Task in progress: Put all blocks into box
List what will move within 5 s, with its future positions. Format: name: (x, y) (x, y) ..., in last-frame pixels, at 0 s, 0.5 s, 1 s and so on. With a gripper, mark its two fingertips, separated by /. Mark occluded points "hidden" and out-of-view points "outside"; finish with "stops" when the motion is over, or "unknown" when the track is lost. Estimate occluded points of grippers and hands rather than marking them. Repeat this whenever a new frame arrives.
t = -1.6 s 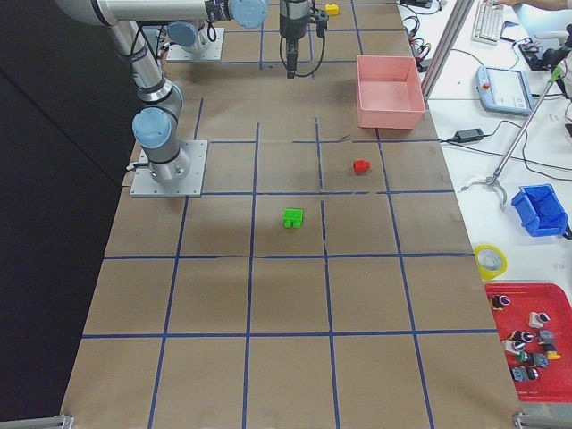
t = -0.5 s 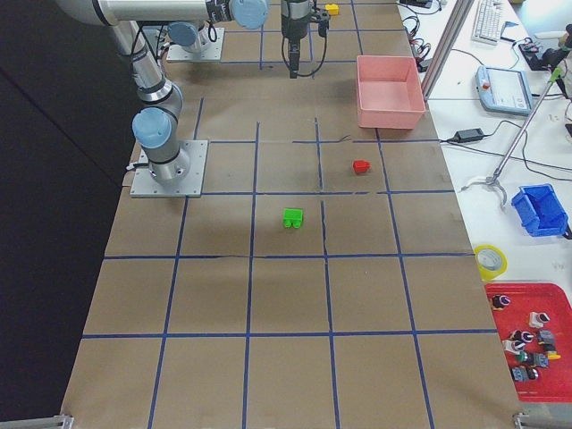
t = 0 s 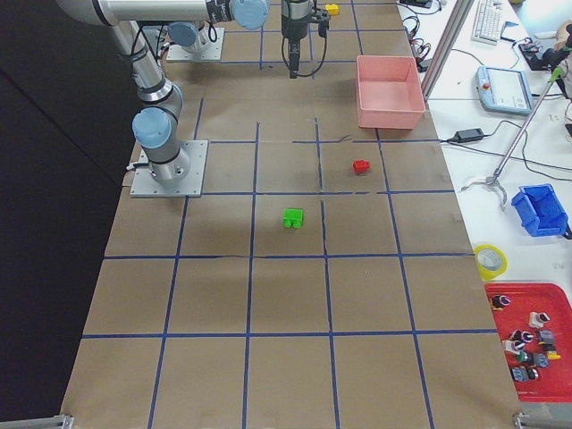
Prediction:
robot's left gripper: outside outside outside outside outside outside/(290, 2) (287, 2)/(291, 11) (291, 8)/(294, 17) (295, 11)/(298, 20) (294, 14)/(297, 23) (293, 17)/(296, 26)
robot's right gripper: (294, 60)/(294, 78) (293, 61)/(293, 79) (293, 63)/(292, 81) (299, 80)/(294, 99) (299, 104)/(290, 123) (298, 138)/(294, 160) (302, 171)/(301, 194) (306, 191)/(305, 215) (302, 202)/(301, 224) (295, 208)/(292, 231) (292, 208)/(290, 231)

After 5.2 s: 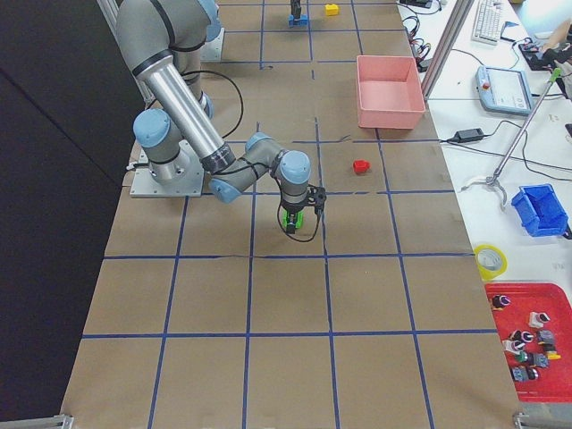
green block: (293, 217) (293, 218) (292, 219) (297, 219) (302, 218) (315, 200) (329, 178) (343, 156) (354, 131) (364, 105) (374, 79)
blue block: (298, 20) (301, 12) (305, 4) hidden hidden hidden hidden (390, 90) stops
robot's left gripper: (294, 18)/(296, 26) (294, 18)/(296, 24) (301, 5)/(303, 12) outside outside (379, 20)/(383, 25) (390, 55)/(393, 61) (387, 69)/(391, 77) (382, 43)/(388, 54) outside/(378, 7) outside
robot's right gripper: (293, 209)/(290, 231) (293, 211)/(291, 231) (293, 213)/(291, 230) (294, 214)/(292, 229) (300, 214)/(298, 229) (316, 202)/(315, 218) (336, 179)/(336, 195) (346, 153)/(346, 169) (354, 134)/(353, 150) (362, 98)/(360, 113) (373, 68)/(369, 82)

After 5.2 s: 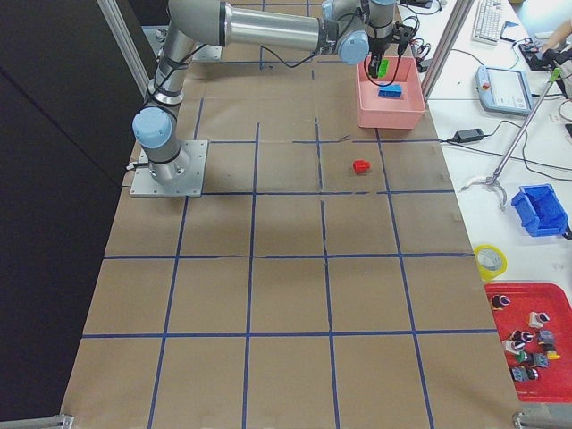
green block: (379, 67) (380, 74) (381, 82) (379, 89) (375, 96) (374, 97) (374, 97) hidden hidden hidden hidden
yellow block: hidden hidden (332, 10) (332, 10) (332, 10) hidden hidden hidden (369, 2) (377, 22) (384, 48)
robot's left gripper: outside outside outside/(338, 7) (330, 6)/(334, 14) (329, 10)/(332, 17) (329, 10)/(332, 16) (330, 2)/(332, 8) outside outside (375, 24)/(379, 29) (382, 55)/(386, 60)
robot's right gripper: (379, 64)/(374, 77) (378, 77)/(373, 89) (381, 81)/(377, 93) (383, 75)/(378, 93) (385, 62)/(379, 81) (379, 65)/(379, 84) (373, 92)/(377, 111) (362, 122)/(365, 141) (359, 141)/(361, 160) (359, 149)/(361, 168) (357, 154)/(359, 173)

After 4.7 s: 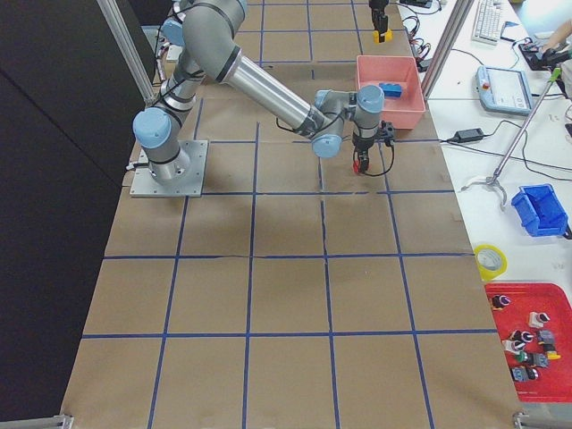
red block: (361, 166) (361, 166) (362, 166) (365, 157) (369, 144) (376, 118) (383, 92) (390, 67) (392, 96) (392, 106) (392, 106)
yellow block: (382, 36) (384, 56) (386, 77) hidden hidden hidden hidden (384, 80) stops
robot's left gripper: (378, 37)/(382, 42) (382, 65)/(387, 71) (387, 69)/(392, 76) (386, 43)/(393, 53) outside/(377, 2) outside outside outside stops
robot's right gripper: (359, 152)/(361, 170) (355, 156)/(357, 174) (356, 160)/(357, 171) (357, 160)/(358, 167) (362, 140)/(363, 148) (365, 103)/(364, 111) (376, 65)/(373, 73) (385, 62)/(382, 70) (387, 57)/(382, 76) (383, 55)/(380, 75) (353, 39)/(351, 58)

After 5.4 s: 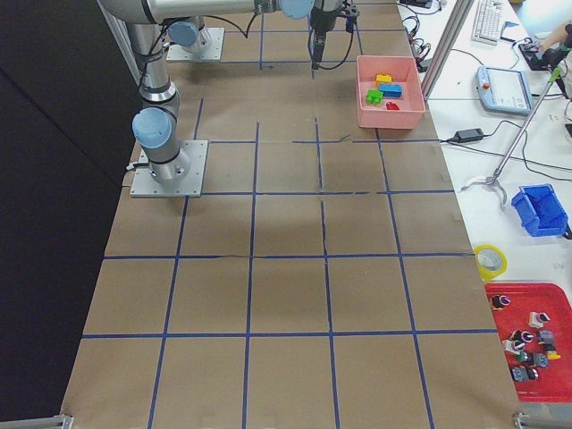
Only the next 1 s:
robot's right gripper: (317, 51)/(315, 69) (297, 65)/(295, 82) (298, 65)/(297, 82)

